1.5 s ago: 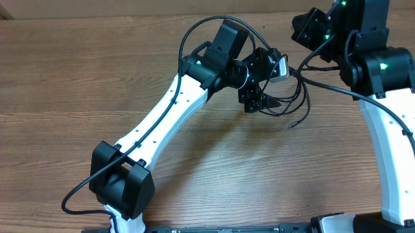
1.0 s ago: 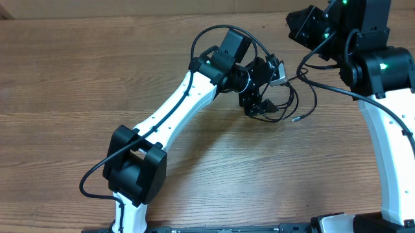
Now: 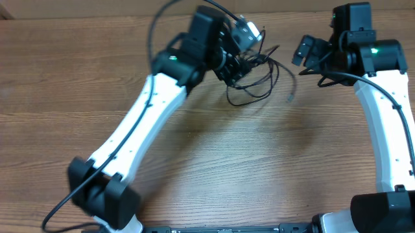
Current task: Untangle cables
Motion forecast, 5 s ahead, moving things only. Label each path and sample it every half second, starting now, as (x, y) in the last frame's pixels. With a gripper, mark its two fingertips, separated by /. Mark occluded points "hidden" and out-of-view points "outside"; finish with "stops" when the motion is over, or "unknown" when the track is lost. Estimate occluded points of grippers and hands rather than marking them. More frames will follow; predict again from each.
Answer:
black cable with black plugs: (254, 74) (244, 84) (235, 95) (229, 99) (228, 97) (227, 97) (227, 96) (227, 90) (234, 74) (253, 55) (259, 77)
black USB cable with silver plug: (263, 74) (252, 79) (240, 84) (233, 87) (232, 85) (231, 85) (231, 85) (231, 79) (240, 64) (265, 50) (270, 71)
long thin black cable: (249, 87) (241, 98) (232, 110) (227, 116) (226, 117) (224, 117) (223, 117) (225, 108) (229, 88) (235, 71) (232, 102)
robot's left gripper: (229, 35)/(249, 65) (217, 20)/(241, 53) (205, 52)/(227, 79) (182, 45)/(210, 62) (180, 55)/(208, 70) (179, 57)/(207, 73) (179, 60)/(206, 76) (178, 62)/(206, 78) (178, 38)/(207, 55) (204, 55)/(225, 75) (230, 73)/(241, 98)
robot's right gripper: (298, 56)/(331, 70) (297, 78)/(329, 91) (288, 90)/(319, 101) (243, 112)/(270, 113) (221, 123)/(247, 131) (215, 131)/(234, 144) (222, 137)/(239, 148) (227, 133)/(227, 133) (250, 71)/(250, 71) (286, 20)/(286, 20) (280, 40)/(280, 40)

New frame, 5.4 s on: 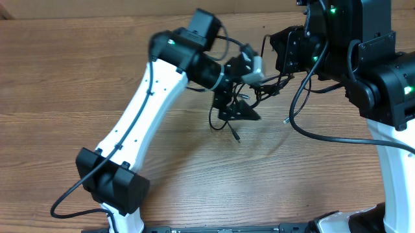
black cable with black plugs: (259, 87) (260, 90) (258, 90) (253, 81) (230, 61) (232, 57) (245, 35) (244, 35) (234, 36) (219, 37) (207, 35)
black USB cable with silver plug: (272, 81) (272, 85) (269, 85) (266, 78) (238, 55) (240, 53) (241, 31) (240, 30) (230, 31) (213, 31) (197, 31)
long thin black cable: (230, 111) (229, 113) (229, 115) (227, 112) (217, 101) (215, 101) (226, 80) (216, 88) (209, 87) (197, 86) (185, 84)
robot's left gripper: (258, 85)/(258, 116) (278, 91)/(277, 114) (271, 97)/(271, 99) (254, 79)/(254, 80) (225, 56)/(226, 57) (224, 53)/(224, 54) (230, 27)/(231, 28) (225, 31)/(226, 32) (221, 27)/(222, 28) (209, 22)/(210, 23) (195, 16)/(197, 17)
robot's right gripper: (275, 41)/(275, 41) (272, 45)/(272, 45) (279, 42)/(279, 42) (323, 45)/(324, 45) (389, 58)/(390, 59) (338, 52)/(383, 69) (280, 58)/(314, 56) (266, 66)/(294, 58) (235, 87)/(254, 69) (222, 90)/(239, 67) (223, 72)/(248, 56)

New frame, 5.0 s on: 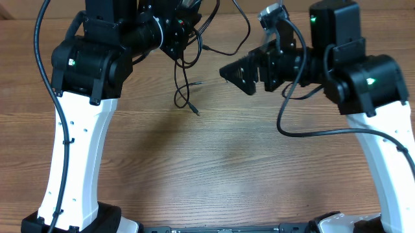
black cable with black plugs: (207, 35) (198, 35) (196, 36) (196, 39) (192, 44) (183, 49) (163, 53) (161, 53) (214, 44) (241, 42) (236, 42)
black USB cable with silver plug: (197, 31) (204, 30) (202, 31) (201, 33) (198, 38) (189, 45) (166, 49) (165, 49) (218, 40) (244, 39) (237, 37)
long thin black cable: (185, 84) (198, 88) (200, 91) (202, 91) (201, 93) (205, 89) (181, 85) (151, 84) (211, 83) (245, 90) (229, 87)
robot's left gripper: (195, 16)/(197, 17) (186, 10)/(187, 10) (185, 12)/(186, 12) (187, 14)/(189, 14) (168, 21)/(169, 21) (141, 22)/(143, 22) (134, 31)/(136, 30) (135, 28)/(137, 28) (192, 10)/(193, 10) (231, 12)/(232, 13) (203, 13)/(205, 13)
robot's right gripper: (223, 72)/(248, 56) (202, 53)/(233, 52) (201, 55)/(208, 55) (203, 52)/(203, 52) (207, 52)/(207, 52) (221, 48)/(221, 48) (274, 37)/(274, 37) (297, 38)/(306, 40) (247, 52)/(270, 48) (239, 53)/(249, 50) (250, 49)/(250, 49)

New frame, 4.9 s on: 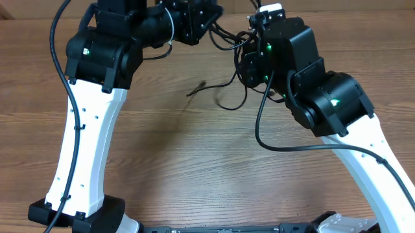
black cable with black plugs: (239, 42) (225, 42) (219, 41) (231, 38) (253, 37) (267, 38) (234, 39) (201, 41) (194, 47) (224, 58) (241, 63)
black USB cable with silver plug: (241, 38) (222, 37) (214, 36) (224, 35) (242, 34) (256, 35) (227, 35) (198, 35) (193, 39) (226, 49) (244, 53)
long thin black cable: (227, 88) (235, 85) (234, 73) (236, 64) (236, 66) (235, 69) (223, 77) (212, 85) (216, 94) (243, 106) (258, 113)
robot's left gripper: (215, 11)/(216, 11) (175, 20)/(177, 20) (153, 31)/(155, 31) (157, 32)/(159, 32) (169, 33)/(171, 33) (179, 34)/(181, 34) (142, 31)/(144, 31) (140, 31)/(142, 31) (205, 27)/(207, 27) (235, 41)/(236, 42) (237, 43)/(237, 44)
robot's right gripper: (248, 50)/(248, 50) (257, 48)/(257, 48) (264, 41)/(264, 41) (293, 34)/(293, 34) (339, 33)/(339, 33) (360, 43)/(360, 43) (406, 40)/outside (323, 51)/(381, 55) (278, 63)/(325, 58) (279, 58)/(316, 49) (262, 70)/(290, 49)

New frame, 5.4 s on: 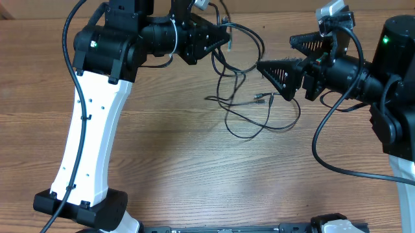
black cable with black plugs: (236, 56) (238, 56) (242, 56) (245, 72) (252, 70) (257, 67) (256, 72) (245, 79) (246, 84) (237, 74) (213, 68)
black USB cable with silver plug: (237, 48) (241, 49) (244, 50) (254, 69) (263, 69) (265, 66) (262, 71) (261, 80) (250, 106) (249, 106) (237, 97)
long thin black cable: (254, 113) (255, 113) (254, 113) (245, 115) (239, 110) (237, 107) (237, 107) (237, 107) (236, 104) (235, 102) (221, 93)
robot's left gripper: (225, 36)/(227, 36) (230, 36)/(231, 36) (225, 32)/(241, 45) (194, 27)/(226, 40) (163, 28)/(201, 38) (208, 42)/(232, 62) (234, 48)/(242, 70) (239, 48)/(239, 48) (241, 49)/(241, 49) (219, 16)/(219, 16) outside
robot's right gripper: (261, 65)/(289, 42) (258, 65)/(276, 49) (260, 53)/(260, 53) (261, 51)/(261, 51) (276, 37)/(276, 37) (280, 36)/(280, 36) (270, 44)/(271, 44) (270, 48)/(271, 47) (281, 53)/(317, 46) (311, 58)/(353, 60) (270, 67)/(302, 68)

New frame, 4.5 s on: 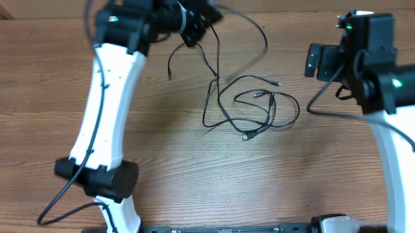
black cable with black plugs: (237, 74) (213, 68) (193, 63) (193, 63) (193, 63) (202, 69) (213, 77) (224, 84) (231, 97) (236, 105) (237, 105)
black USB cable with silver plug: (249, 106) (237, 97) (228, 89) (228, 89) (228, 89) (243, 89) (261, 89) (279, 89) stops
long thin black cable: (235, 102) (221, 93) (210, 87) (210, 87) (209, 87) (235, 85) (268, 83) (301, 81) (307, 90) (314, 98) (323, 102)
robot's left gripper: (219, 16)/(219, 16) outside outside outside outside outside (156, 8)/(156, 8) (199, 43)/(199, 43) (192, 58)/(219, 66) (193, 59)/(220, 67) (205, 65)/(231, 73)
robot's right gripper: (311, 58)/(353, 60) (270, 67)/(302, 68) (252, 81)/(277, 89) (254, 87)/(268, 97) (253, 97)/(258, 101) (260, 95)/(260, 95) (334, 35)/(334, 35) (412, 12)/(412, 12) outside outside outside

